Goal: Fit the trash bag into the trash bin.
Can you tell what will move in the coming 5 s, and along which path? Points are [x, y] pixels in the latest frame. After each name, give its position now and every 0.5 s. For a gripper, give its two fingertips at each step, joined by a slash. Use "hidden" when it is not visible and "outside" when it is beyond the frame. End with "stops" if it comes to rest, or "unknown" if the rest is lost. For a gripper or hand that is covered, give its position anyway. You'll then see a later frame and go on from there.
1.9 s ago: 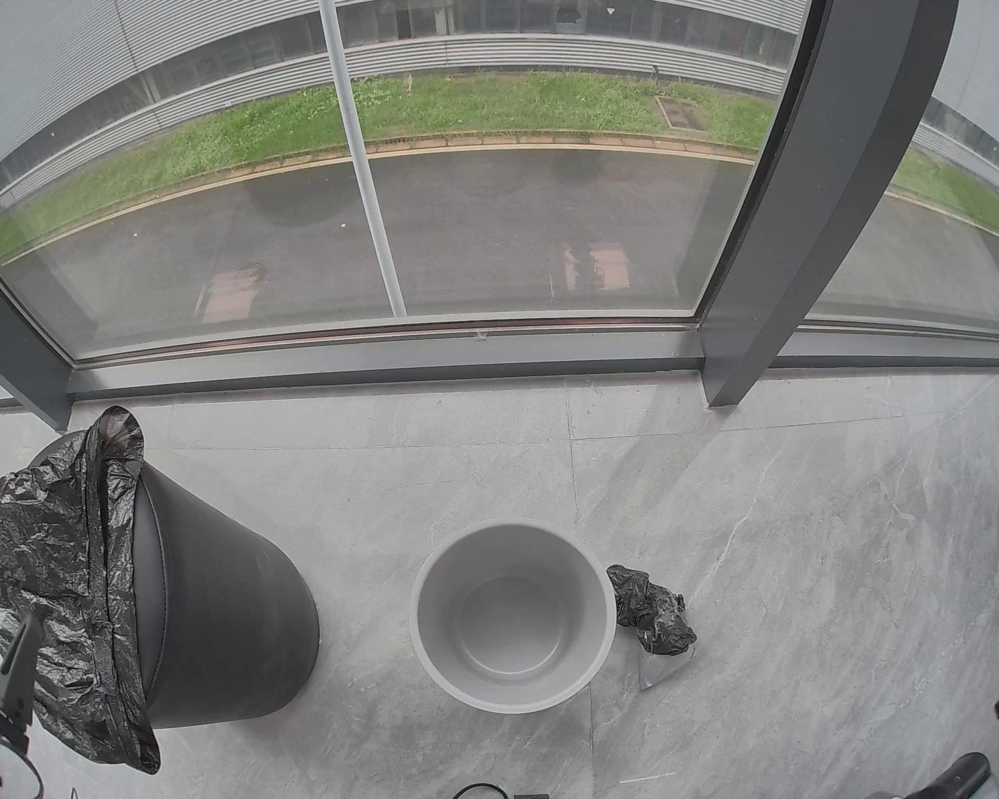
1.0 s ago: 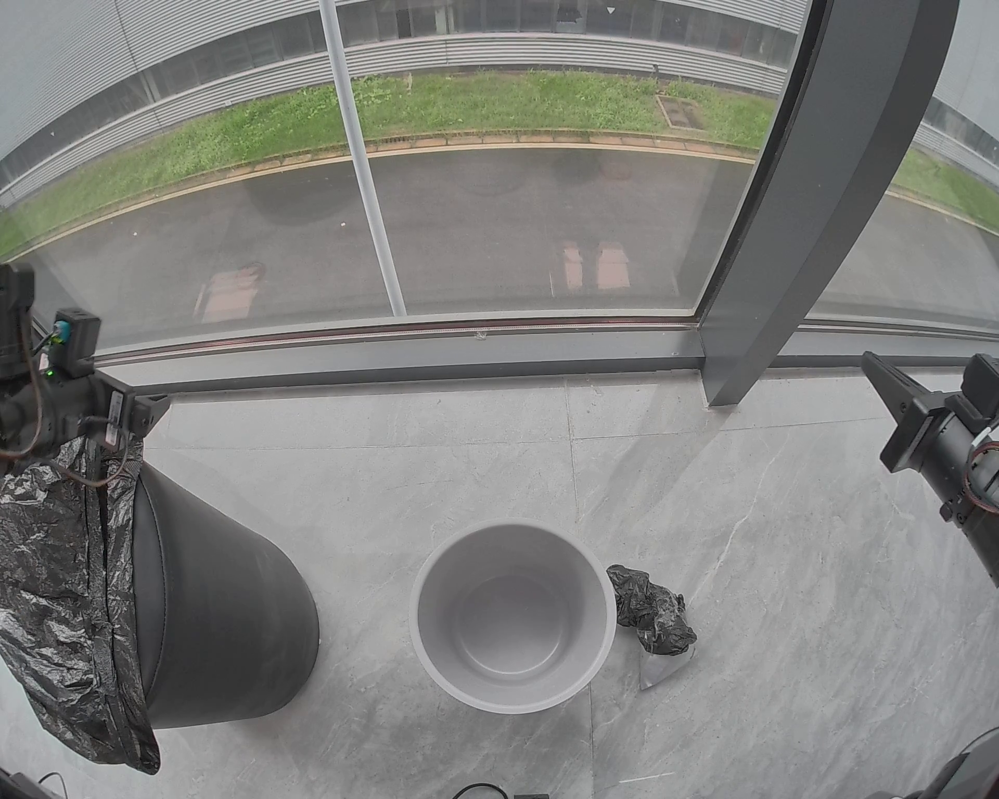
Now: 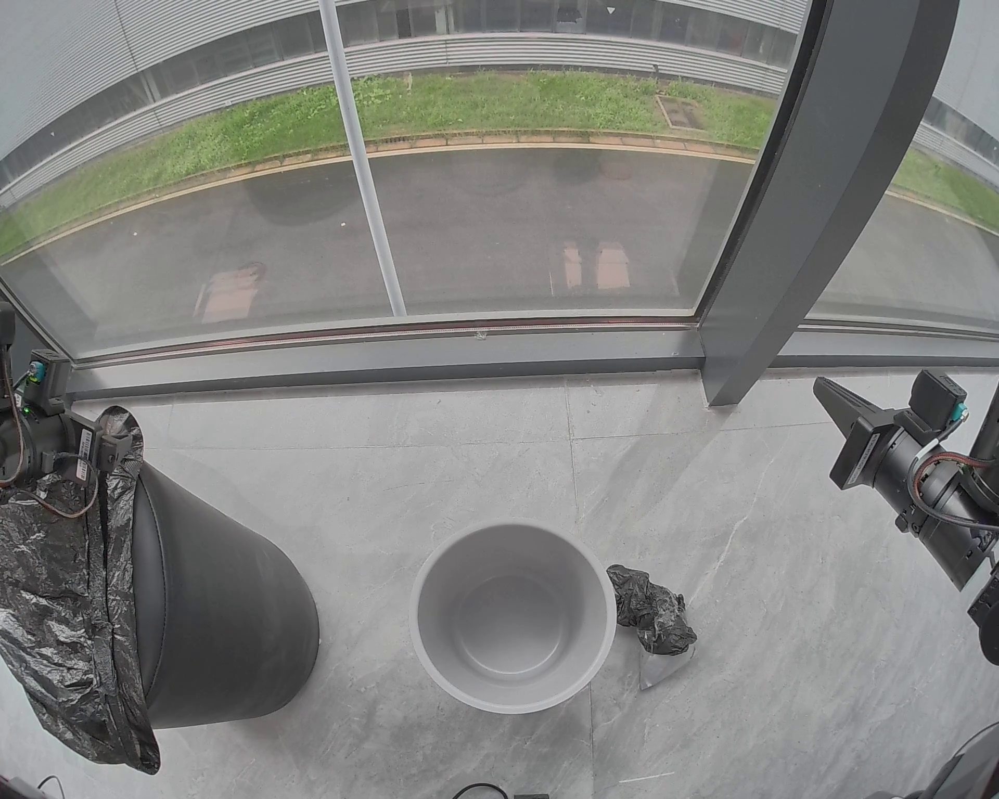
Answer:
open black trash bag: [66, 590] [66, 590] [63, 582] [85, 541] [175, 460] [372, 367] [418, 371] [449, 371] [438, 374] [436, 386] [438, 400]
robot's left gripper: [62, 408]/[129, 440] [65, 426]/[131, 457] [99, 444]/[102, 445] [116, 361]/[119, 360] [223, 258]/[226, 255] [358, 191]/[363, 187] [449, 231]/[455, 228] [455, 224]/[461, 221] [448, 236]/[454, 232] [426, 245]/[432, 242] [421, 262]/[427, 259]
robot's right gripper: [820, 383]/[823, 383] [818, 387]/[821, 387] [818, 388]/[821, 388] [814, 392]/[817, 392] [777, 409]/[780, 409] [671, 486]/[678, 483] [572, 553]/[668, 503] [512, 567]/[605, 523] [489, 524]/[581, 487] [477, 525]/[568, 489] [524, 519]/[527, 518]

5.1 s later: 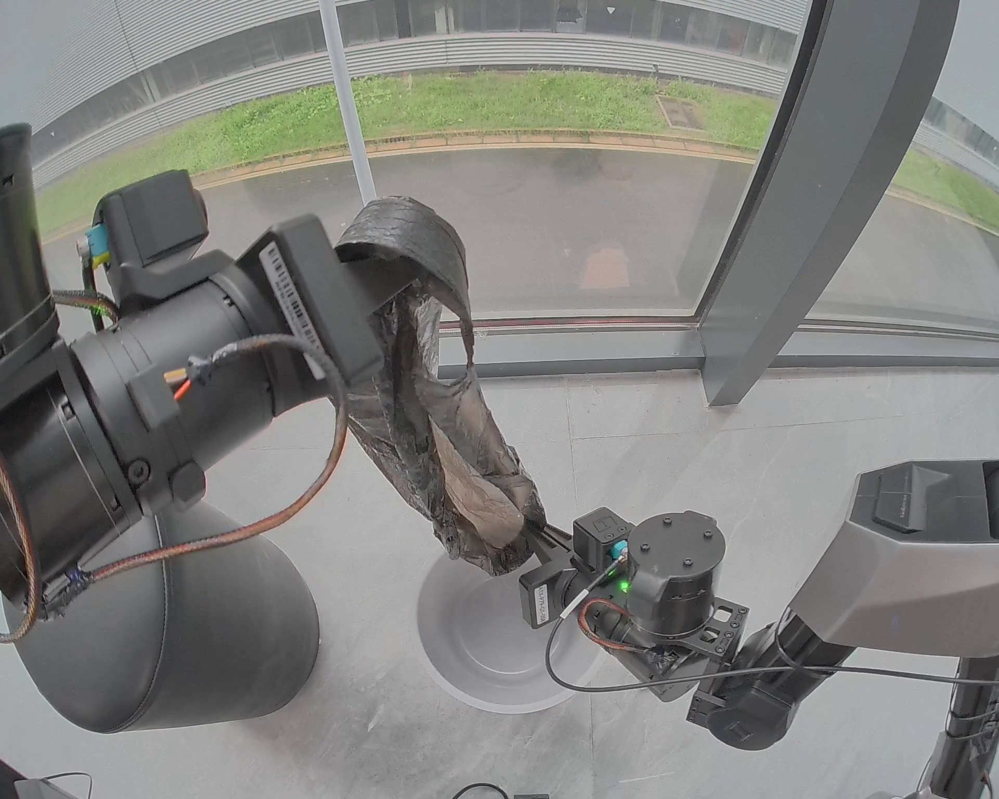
open black trash bag: [439, 403] [441, 507] [463, 611] [516, 647] [515, 648] [496, 664] [469, 673] [455, 669] [441, 680] [446, 669] [469, 636]
robot's left gripper: [416, 274]/[422, 271] [360, 441]/[365, 441] [346, 557]/[350, 558] [397, 583]/[400, 584] [426, 589]/[429, 589] [408, 610]/[411, 609] [387, 627]/[390, 627] [373, 617]/[375, 616] [365, 632]/[368, 631] [363, 624]/[366, 623] [385, 582]/[387, 580]
robot's right gripper: [529, 525]/[533, 523] [568, 581]/[571, 578] [591, 653]/[594, 651] [669, 720]/[672, 717] [614, 709]/[617, 707] [587, 752]/[589, 750] [547, 786]/[550, 783] [522, 778]/[525, 776] outside [514, 740]/[517, 739] [531, 649]/[533, 648]

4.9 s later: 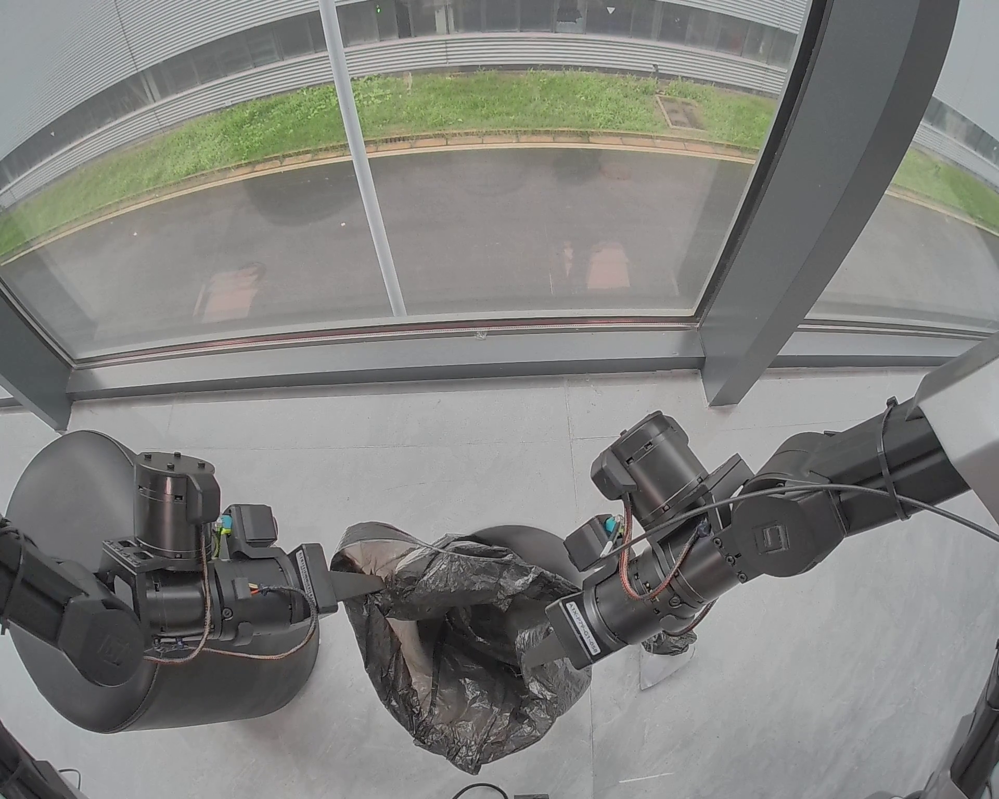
open black trash bag: [465, 640] [485, 622] [493, 616] [495, 635] stops
robot's left gripper: [380, 587]/[382, 586] [402, 568]/[405, 567] [415, 563]/[418, 561] [410, 601]/[412, 600] [399, 597]/[402, 595] [399, 603]/[402, 602] [401, 599]/[404, 598] [402, 596]/[404, 595] stops
robot's right gripper: [530, 661]/[532, 660] [540, 606]/[543, 606] [554, 610]/[556, 609] [582, 643]/[585, 642] [612, 637]/[614, 636] [630, 639]/[633, 638] [626, 636]/[649, 627] [593, 606]/[662, 581] [519, 578]/[589, 537] [522, 585]/[590, 539] [527, 584]/[593, 537]

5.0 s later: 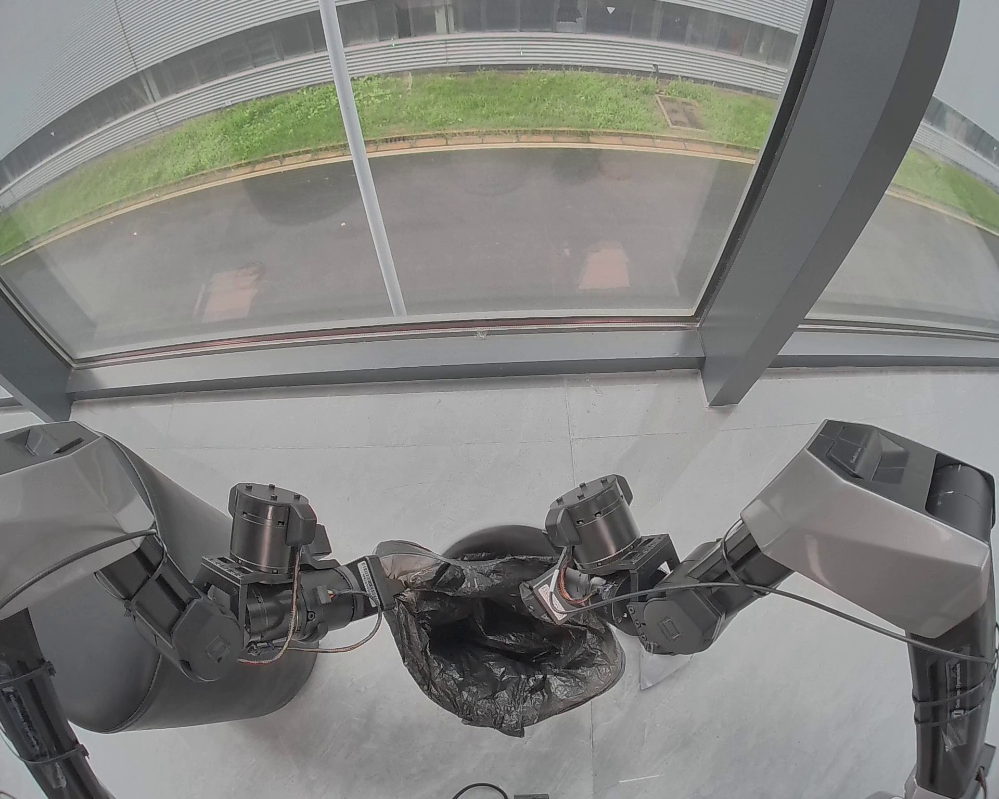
open black trash bag: [503, 637] [502, 628] [501, 621] [499, 617] [502, 614] [507, 619] [512, 620] [512, 612] stops
robot's left gripper: [401, 590]/[403, 588] [400, 589]/[403, 588] [400, 587]/[403, 586] [399, 585]/[402, 584] [400, 583]/[402, 582] [399, 583]/[402, 582] [401, 577]/[404, 576] [393, 567]/[396, 566] stops
robot's right gripper: [527, 584]/[593, 537] [529, 541]/[595, 496] [546, 524]/[614, 481] [558, 518]/[628, 475] [589, 528]/[659, 485] [613, 531]/[682, 489] [622, 534]/[690, 491] [605, 514]/[674, 477] [618, 539]/[685, 495] [624, 555]/[693, 506] [601, 576]/[672, 529]

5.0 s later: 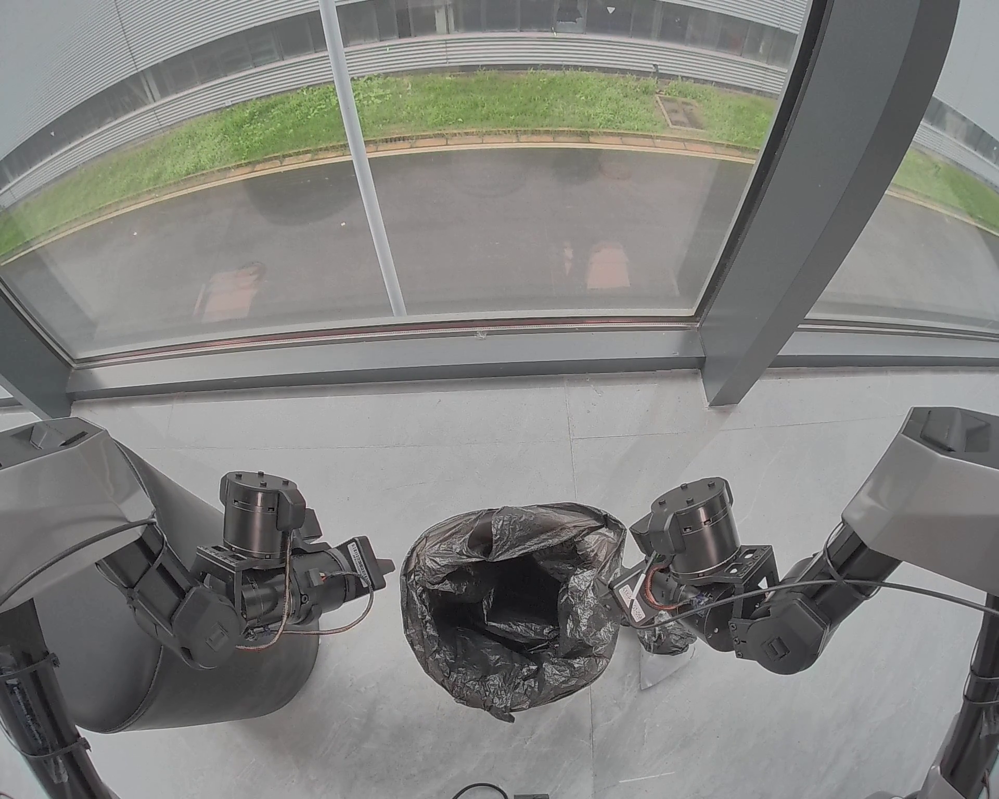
robot's left gripper: [391, 569]/[394, 568] [393, 571]/[395, 570] [393, 574]/[396, 572] [393, 572]/[396, 570] [396, 566]/[399, 565] [399, 570]/[402, 569] [404, 576]/[407, 575] [421, 599]/[425, 599] [440, 578]/[443, 578] [451, 583]/[455, 583] [460, 587]/[464, 587]
robot's right gripper: [601, 576]/[672, 529] [614, 598]/[681, 551] [633, 602]/[700, 554] [614, 564]/[687, 522] [521, 522]/[597, 486] [507, 532]/[577, 497] [515, 532]/[583, 500] [525, 539]/[599, 505] [546, 504]/[625, 478] [559, 503]/[637, 480] [576, 517]/[651, 495]

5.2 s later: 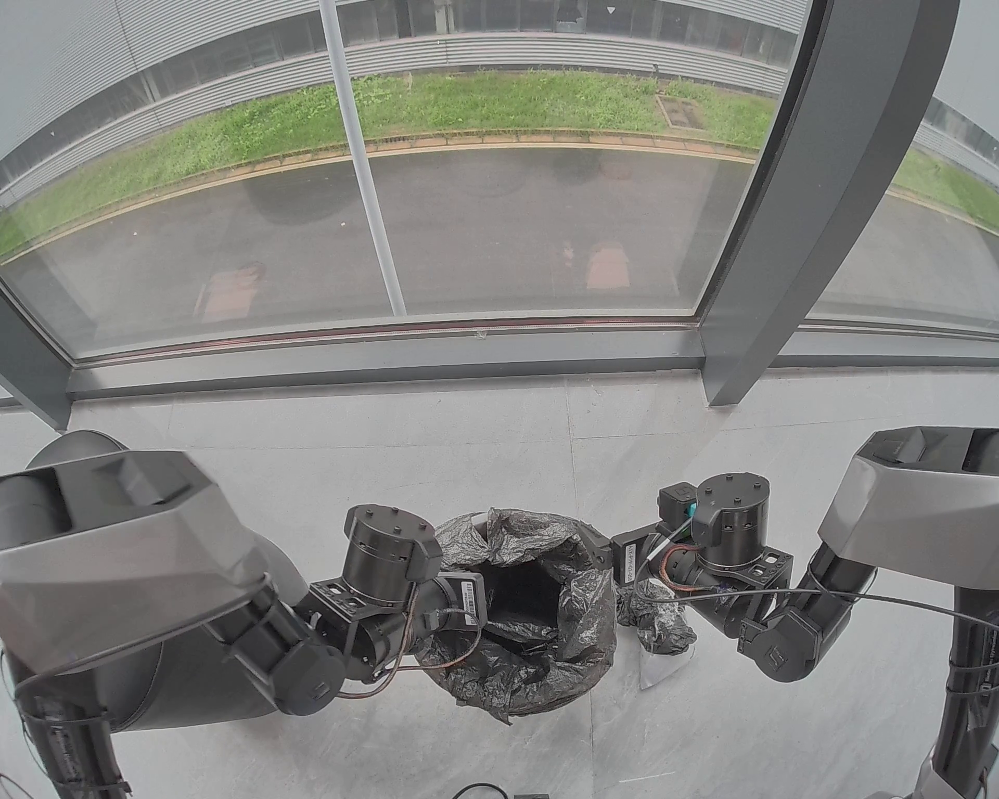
small crumpled black bag: [652, 616] [652, 616] [652, 616] [652, 616] [652, 616] [652, 616] [652, 616] [654, 618] [659, 607] [665, 593] [679, 520]
robot's left gripper: [467, 581]/[470, 581] [387, 535]/[391, 535] [273, 536]/[276, 536] [246, 531]/[249, 531] [251, 536]/[254, 536] [258, 542]/[261, 542] [259, 542]/[262, 542] [259, 543]/[262, 543] [254, 535]/[257, 535] [248, 529]/[250, 529] [175, 495]/[177, 495]
robot's right gripper: [585, 524]/[659, 502] [646, 537]/[713, 511] [629, 505]/[686, 471] [598, 493]/[652, 461] [598, 531]/[648, 498] [607, 569]/[654, 536] [616, 593]/[661, 557] [618, 603]/[661, 565] [635, 603]/[639, 600] [639, 579]/[641, 577] [659, 473]/[661, 471]

